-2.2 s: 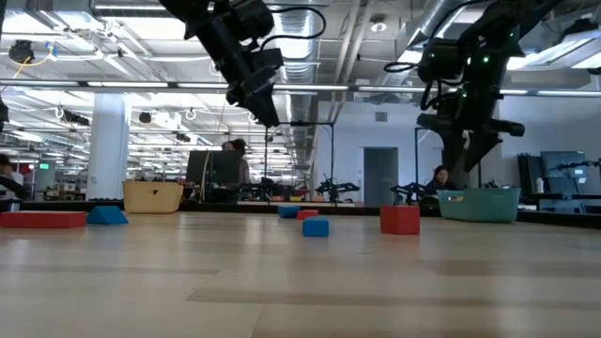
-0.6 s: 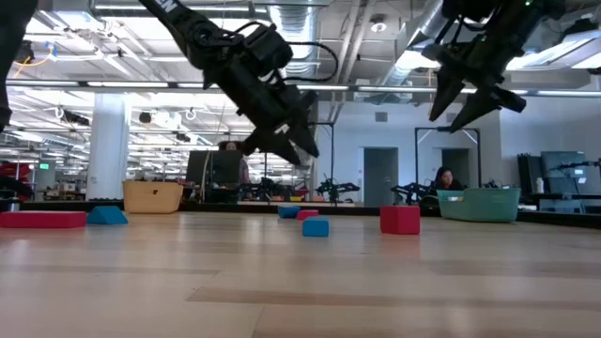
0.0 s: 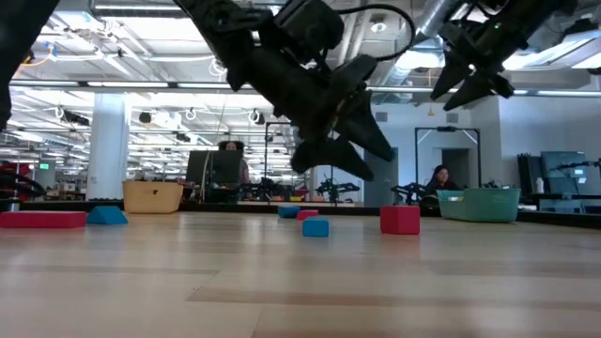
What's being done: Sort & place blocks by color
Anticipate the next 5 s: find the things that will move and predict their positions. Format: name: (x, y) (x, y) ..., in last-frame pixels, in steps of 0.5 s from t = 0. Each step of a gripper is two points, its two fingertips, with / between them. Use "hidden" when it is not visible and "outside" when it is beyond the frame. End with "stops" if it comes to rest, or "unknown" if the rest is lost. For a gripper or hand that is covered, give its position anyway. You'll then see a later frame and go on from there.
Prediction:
flat red rectangular block: (43, 220) (43, 220) (43, 220) (43, 220) (43, 220) (53, 219) (62, 219) (110, 181) (161, 143) (188, 143) (217, 139)
robot's left gripper: (372, 178)/(391, 161) (265, 187)/(285, 178) (196, 165)/(196, 164) (61, 197)/(23, 202) (47, 189)/(19, 191) (46, 225)/(27, 230) (59, 226)/(61, 227) (106, 194)/(112, 192) (163, 145)/(170, 141) (185, 148)/(195, 144) (213, 145)/(223, 140)
robot's right gripper: (430, 99)/(444, 111) (424, 96)/(436, 109) (412, 81)/(425, 98) (410, 68)/(424, 90) (408, 92)/(427, 114) (390, 83)/(407, 106) (364, 67)/(378, 91) (361, 53)/(374, 80) (359, 57)/(371, 83) (368, 48)/(377, 72) (370, 60)/(377, 84)

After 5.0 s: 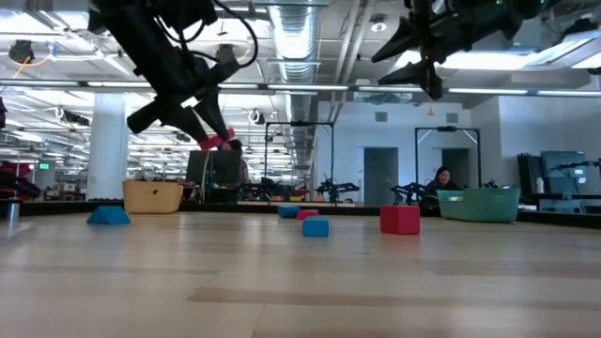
flat red rectangular block: (217, 139) (209, 128) (185, 144) (161, 160) hidden hidden hidden hidden hidden hidden hidden
red cube: (400, 220) (400, 220) (400, 220) (400, 220) (400, 220) (399, 220) (394, 220) (390, 220) (384, 219) (366, 206) (319, 154)
robot's left gripper: (213, 145)/(223, 140) (204, 131)/(213, 129) (169, 141)/(178, 141) (153, 161)/(162, 162) (153, 191)/(165, 192) (150, 191)/(165, 193) (201, 138)/(212, 134) (229, 114)/(237, 108) (230, 111)/(239, 105) (244, 98)/(253, 90) (245, 97)/(252, 90)
robot's right gripper: (370, 60)/(377, 84) (371, 70)/(380, 91) (367, 59)/(378, 78) (366, 58)/(377, 78) (379, 95)/(391, 109) (367, 130)/(384, 145) (401, 176)/(402, 186) (406, 222)/(391, 214) (399, 226)/(384, 221) (382, 218)/(380, 217) (325, 155)/(326, 159)

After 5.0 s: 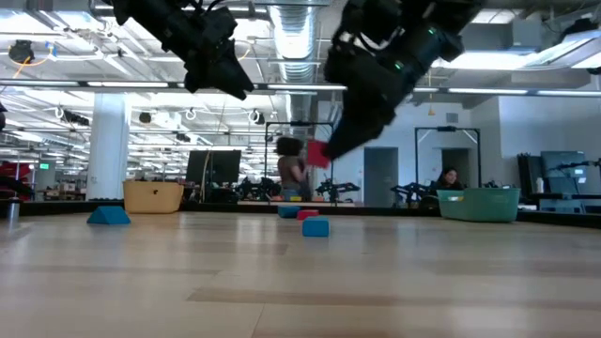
red cube: (319, 154) (298, 115) (271, 57) (269, 43) (269, 33) (269, 28) (269, 26) (269, 25) (269, 25) (267, 28) (246, 49)
robot's left gripper: (245, 97)/(252, 90) (234, 83)/(240, 76) (223, 49)/(228, 42) (243, 29)/(244, 19) (262, 35)/(267, 31) (267, 22)/(272, 22) (267, 23)/(272, 23) (266, 24)/(271, 25) (267, 25)/(269, 25) (266, 27)/(269, 27) (242, 46)/(247, 45)
robot's right gripper: (325, 155)/(326, 159) (299, 112)/(303, 123) (273, 49)/(275, 64) (272, 34)/(274, 50) (270, 24)/(271, 41) (271, 19)/(271, 35) (271, 14)/(270, 31) (270, 11)/(270, 29) (270, 11)/(270, 28) (272, 14)/(272, 32) (283, 34)/(286, 60)

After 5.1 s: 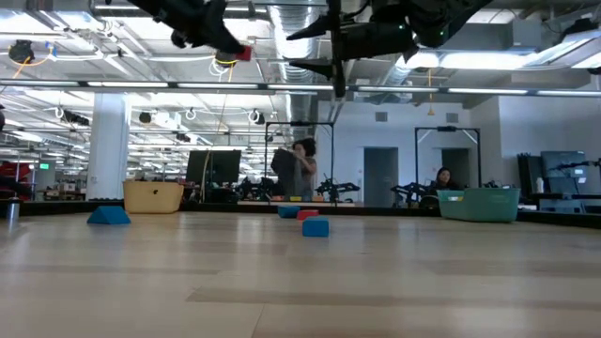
red cube: (241, 53) (219, 78) (198, 104) (176, 130) (170, 137) (169, 140) (171, 140) (170, 143) (157, 148) (146, 157) (146, 177)
robot's left gripper: (236, 53)/(241, 52) (210, 96)/(216, 95) (186, 117)/(194, 116) (169, 128)/(178, 127) (162, 135)/(171, 135) (160, 140)/(169, 140) (170, 139)/(179, 137) (159, 143)/(168, 142) (152, 146)/(162, 145) (139, 154)/(149, 154) (142, 173)/(153, 175)
robot's right gripper: (287, 38)/(290, 63) (329, 83)/(339, 101) (353, 105)/(365, 123) (356, 111)/(367, 128) (364, 132)/(376, 150) (364, 132)/(377, 150) (365, 133)/(377, 151) (358, 117)/(367, 138) (353, 106)/(361, 127) (355, 113)/(363, 127) (356, 113)/(364, 126)

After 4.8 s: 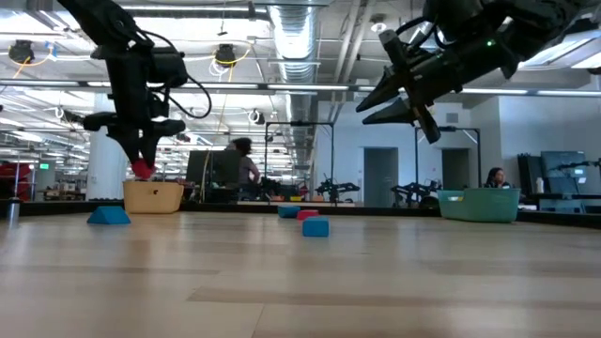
red cube: (143, 168) (150, 191) hidden hidden hidden hidden hidden hidden hidden hidden hidden
long red block: (307, 215) (307, 215) (307, 215) (303, 215) (307, 216) (325, 217) (341, 218) stops
robot's left gripper: (138, 165)/(148, 166) (148, 185)/(163, 186) (169, 146)/(185, 143) (176, 129)/(191, 126) (164, 134)/(179, 132) (163, 134)/(178, 132) (154, 115)/(170, 109) (161, 115)/(177, 108) (165, 115)/(181, 109) (173, 124)/(188, 118) (176, 122)/(189, 117)
robot's right gripper: (355, 111)/(362, 123) (363, 127)/(373, 138) (318, 179)/(336, 188) (299, 204)/(321, 209) (314, 221)/(335, 222) (332, 214)/(333, 214) (378, 199)/(379, 199) (360, 185)/(360, 185) (314, 185)/(314, 185) (322, 208)/(323, 208) (336, 207)/(341, 208)

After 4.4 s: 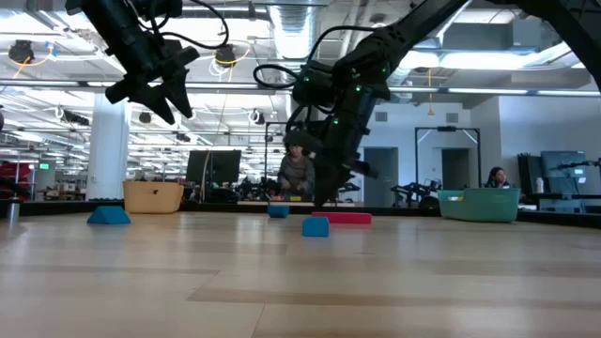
long red block: (341, 218) (341, 218) (342, 218) (329, 205) (313, 190) (311, 165) (315, 128) (297, 99) (279, 66) (269, 42) (262, 48)
robot's left gripper: (174, 123)/(189, 118) (176, 123)/(189, 118) (176, 120)/(189, 116) (176, 120)/(189, 116) (183, 120)/(194, 112) (179, 131)/(189, 121) (213, 123)/(224, 101) (234, 91)/(240, 64) (246, 46)/(247, 22) (249, 25)/outside (252, 21)/outside
robot's right gripper: (313, 206)/(314, 206) (335, 207)/(341, 207) (351, 223)/(353, 221) (350, 225)/(352, 225) (326, 206)/(329, 206) (313, 179)/(317, 178) (324, 134)/(331, 134) (295, 104)/(303, 105) (277, 72)/(283, 79) (269, 43)/(275, 53) (263, 52)/(269, 59)

